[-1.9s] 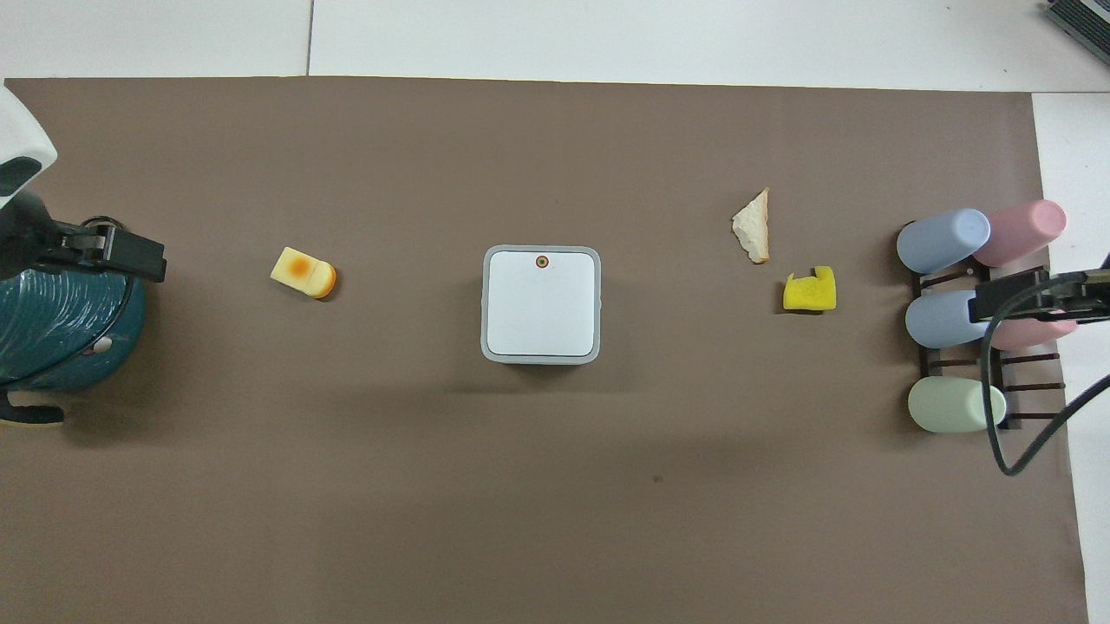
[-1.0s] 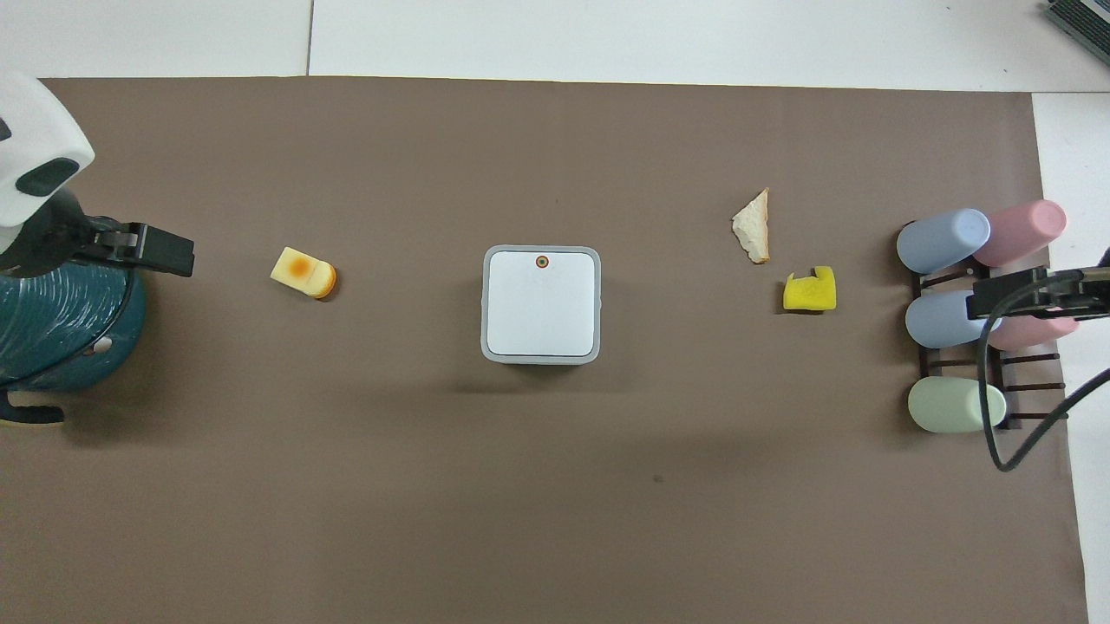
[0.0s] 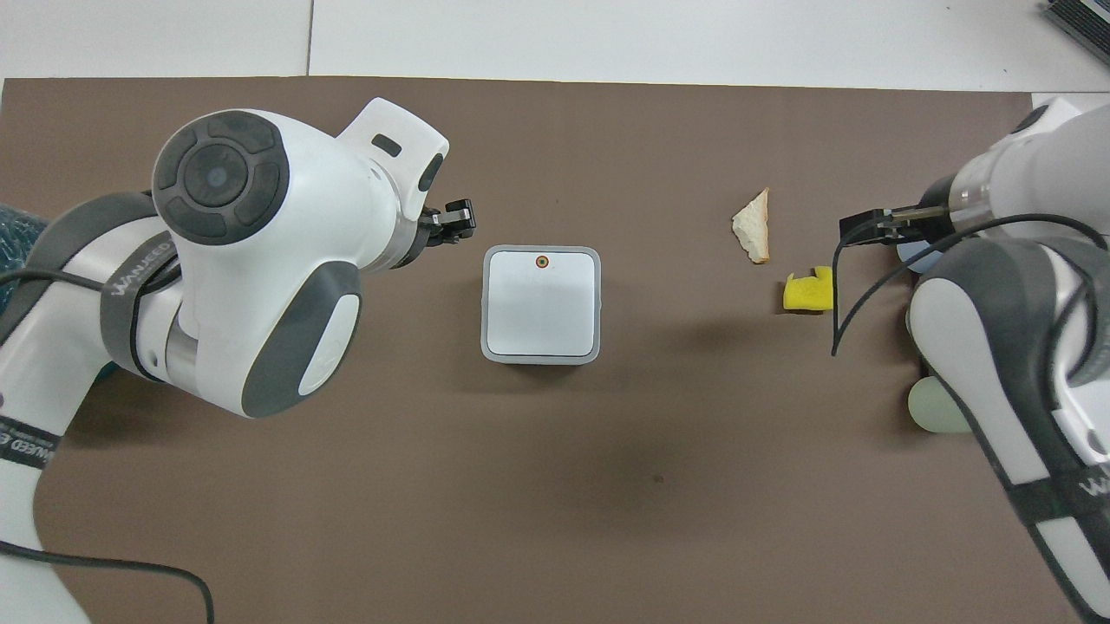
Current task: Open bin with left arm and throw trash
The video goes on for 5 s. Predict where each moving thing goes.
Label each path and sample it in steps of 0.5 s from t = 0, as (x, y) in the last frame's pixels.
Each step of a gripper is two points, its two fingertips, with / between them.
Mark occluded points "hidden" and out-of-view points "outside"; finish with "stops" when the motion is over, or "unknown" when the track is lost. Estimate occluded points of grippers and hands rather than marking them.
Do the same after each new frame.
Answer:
white bin lid: (541, 303) (541, 303) (541, 303) (541, 303) (541, 303) (541, 326) (541, 340) stops
white bread piece: (753, 227) (753, 227) (753, 227) (753, 224) (750, 220) (769, 204) (768, 197) (727, 206) (580, 235) (559, 255) (545, 275)
robot's left gripper: (452, 231)/(404, 242) (465, 221)/(464, 221) (492, 228)/(491, 228) (527, 238)/(526, 238) (536, 250)/(535, 250) (534, 244)/(533, 244) (489, 242)/(488, 243) (382, 219)/(376, 223) (299, 202)/(241, 223) (309, 235)/(244, 247) (329, 257)/(268, 263)
robot's right gripper: (931, 234)/(853, 239) (838, 219)/(777, 237) (791, 238)/(746, 257) (770, 242)/(751, 250) (758, 243)/(750, 246) (773, 225)/(767, 227) (772, 230)/(765, 231) (672, 248)/(665, 248) (571, 271)/(564, 271) (551, 289)/(544, 289) (542, 310)/(536, 310)

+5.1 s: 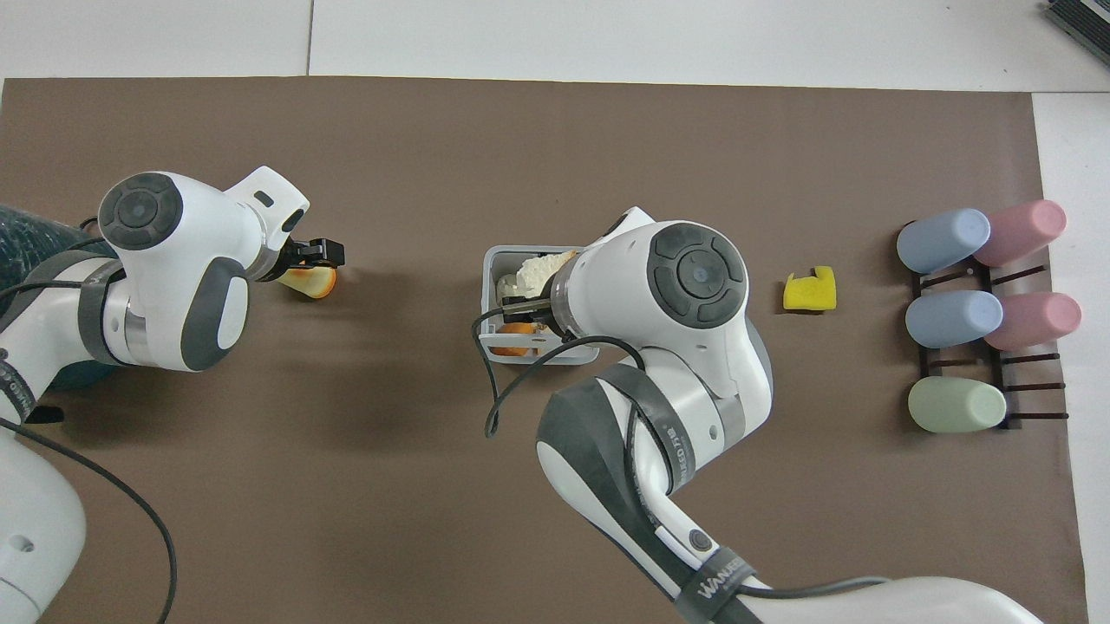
white bread piece: (543, 279) (545, 296) (565, 310) stops
yellow-orange food chunk: (303, 272) (303, 277) (302, 281) (300, 273) (399, 239) (498, 270) (531, 304) (533, 316) stops
yellow sponge piece: (810, 291) (810, 291) (810, 291) (810, 291) (810, 291) (810, 291) (814, 291) (816, 294) (796, 269) (718, 244) (616, 251)
robot's left gripper: (330, 259)/(269, 264) (335, 273)/(275, 278) (314, 275)/(289, 277) (303, 244)/(295, 245) (398, 227)/(392, 228) (507, 252)/(501, 254) (549, 270)/(522, 276) (556, 256)/(495, 271) (421, 193)/(357, 212) (274, 196)/(210, 204) (175, 206)/(106, 206)
robot's right gripper: (543, 311)/(537, 311) (557, 318)/(528, 319) (585, 305)/(516, 306) (688, 233)/(618, 231) (815, 234)/(748, 243) (855, 262)/(796, 284) (852, 282)/(797, 303) (824, 290)/(802, 298) (804, 267)/(801, 268) (730, 231)/(727, 231) (579, 257)/(575, 257)

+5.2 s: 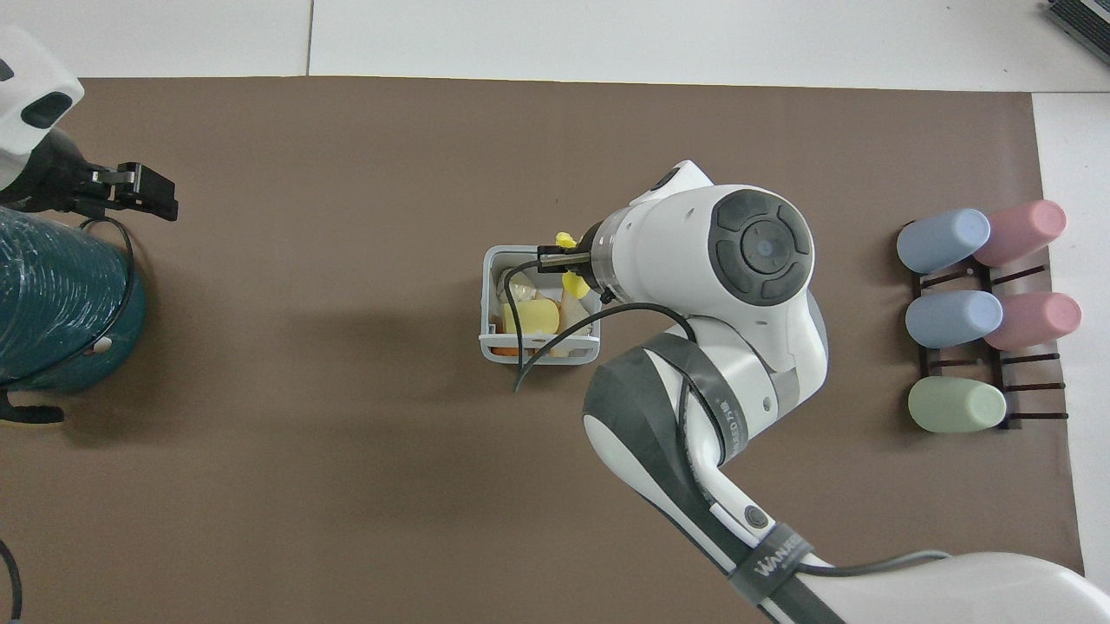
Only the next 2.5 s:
yellow sponge piece: (572, 265) (547, 286) (553, 283) stops
robot's left gripper: (166, 218)/(95, 217) (197, 221)/(122, 216) (207, 221)/(120, 215) (195, 227)/(105, 220) (189, 233)/(98, 227) (183, 233)/(92, 228)
robot's right gripper: (565, 268)/(561, 268) (558, 285)/(533, 284) (581, 285)/(514, 283) (637, 237)/(569, 234) (756, 211)/(681, 205) (889, 223)/(801, 222)

